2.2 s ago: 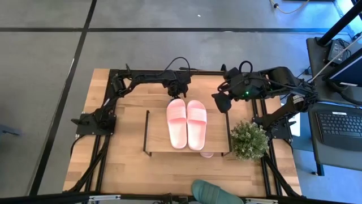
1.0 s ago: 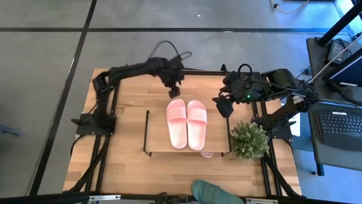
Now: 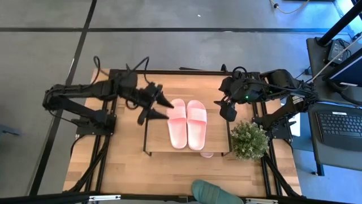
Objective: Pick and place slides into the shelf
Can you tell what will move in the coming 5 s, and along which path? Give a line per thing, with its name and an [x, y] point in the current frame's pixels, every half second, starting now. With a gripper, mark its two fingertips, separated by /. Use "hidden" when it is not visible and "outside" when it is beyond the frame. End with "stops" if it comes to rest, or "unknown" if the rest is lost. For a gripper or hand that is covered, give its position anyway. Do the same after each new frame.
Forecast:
robot's left gripper: [173, 107]/[169, 117] [146, 134]/[134, 145] [131, 149]/[117, 159] [131, 151]/[117, 160] [131, 151]/[117, 160] [133, 150]/[118, 159] [133, 150]/[119, 160] [133, 150]/[119, 160] [133, 150]/[119, 160] [134, 149]/[121, 159] [135, 148]/[122, 158]
robot's right gripper: [214, 103]/[219, 91] [210, 138]/[209, 125] [205, 199]/[211, 191] outside [220, 197]/[231, 195] outside [211, 203]/[221, 200] [207, 201]/[217, 199] [201, 199]/[210, 196] [199, 198]/[208, 194] [201, 198]/[207, 196]

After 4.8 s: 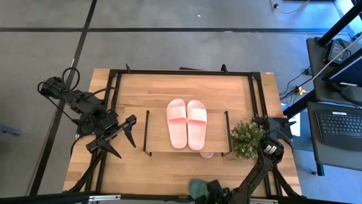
green slide: [214, 195] [213, 195] [218, 192] [208, 175] [193, 154] [188, 128] [187, 112] [185, 106] [182, 103] [179, 101] [179, 102]
robot's left gripper: [135, 148]/[122, 158] [135, 148]/[122, 158] [135, 148]/[122, 158] [135, 148]/[122, 158] [135, 148]/[122, 158] [148, 127]/[141, 137] [154, 109]/[153, 118] [154, 110]/[153, 119] [153, 104]/[154, 113] [153, 97]/[155, 105] [157, 97]/[159, 104]
robot's right gripper: [200, 198]/[208, 195] [203, 197]/[204, 197] [207, 196]/[207, 196] [197, 186]/[197, 186] [179, 163]/[179, 162] [178, 134]/[178, 134] [173, 120]/[173, 119] [169, 108]/[170, 108] [166, 106]/[167, 105] [165, 110]/[166, 109] [165, 110]/[166, 109]

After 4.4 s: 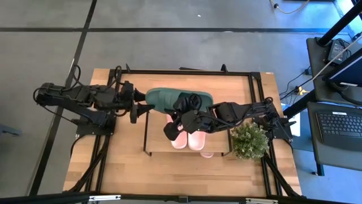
green slide: [179, 101] [179, 101] [178, 102] [178, 103] [176, 104] [175, 93] [167, 79] [158, 80] [153, 86] [154, 88] [156, 92]
robot's left gripper: [153, 98]/[155, 106] [156, 96]/[157, 104] [160, 100]/[160, 102] [160, 100]/[160, 102] [158, 99]/[158, 101] [158, 89]/[158, 90] [151, 73]/[152, 74] [149, 72]/[149, 73] [147, 76]/[148, 76] [149, 77]/[150, 78] [151, 80]/[151, 81]
robot's right gripper: [166, 109]/[166, 108] [165, 110]/[166, 109] [165, 111]/[166, 110] [164, 113]/[167, 109] [163, 115]/[169, 107] [186, 116]/[191, 104] [205, 110]/[211, 100] [219, 103]/[225, 91] [225, 99]/[230, 87] stops

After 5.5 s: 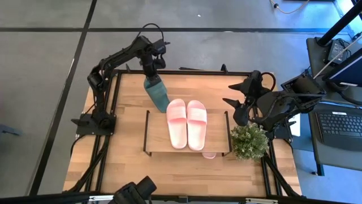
green slide: [157, 95] [156, 94] [155, 94] [155, 94] [155, 93] [156, 94] [158, 96] [160, 99] stops
robot's left gripper: [152, 83]/[153, 83] [149, 80]/[151, 82] [148, 78]/[150, 81] [148, 77]/[150, 81] [145, 74]/[149, 80] [147, 75]/[150, 82] [153, 74]/[155, 81] [157, 75]/[159, 82] [160, 75]/[162, 82] [157, 72]/[160, 78] [156, 62]/[161, 67]

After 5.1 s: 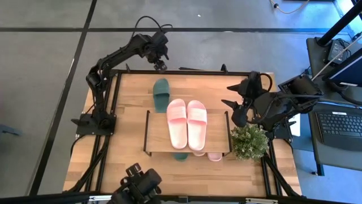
green slide: [162, 101] [162, 101] [162, 101] [162, 101] [162, 101] [162, 102] [162, 102] [162, 103] [162, 106] [162, 109] [162, 112]
green slide: [176, 138] [176, 138] [176, 138] [176, 138] [176, 138] [176, 138] [177, 138] [177, 139] [179, 141] [180, 143] [181, 146]
robot's left gripper: [156, 60]/[160, 66] [158, 64]/[162, 70] [159, 72]/[162, 78] [163, 78]/[165, 85] [161, 76]/[163, 82] [162, 78]/[165, 85] [159, 81]/[161, 87] [158, 79]/[160, 85] [160, 83]/[161, 90] [162, 87]/[163, 93] [164, 91]/[164, 98]
robot's right gripper: [222, 101]/[227, 89] [221, 97]/[227, 85] [221, 96]/[227, 85] [218, 94]/[224, 84] stops

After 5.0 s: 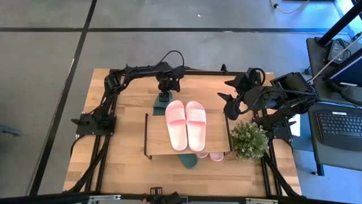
robot's left gripper: [164, 91]/[164, 98] [160, 94]/[161, 100] [161, 86]/[162, 93] [164, 74]/[166, 80] [162, 74]/[165, 80] [157, 77]/[160, 83] [156, 78]/[157, 84] [155, 79]/[157, 85] [155, 80]/[156, 86] [158, 75]/[160, 81] [158, 78]/[160, 84]
robot's right gripper: [218, 94]/[225, 83] [218, 94]/[225, 83] [218, 94]/[225, 83] [219, 110]/[222, 99] [212, 153]/[210, 141] [194, 179]/[194, 166] [196, 185]/[196, 174] [194, 184]/[194, 173] [194, 184]/[194, 173] [191, 186]/[192, 175] [191, 186]/[192, 175]

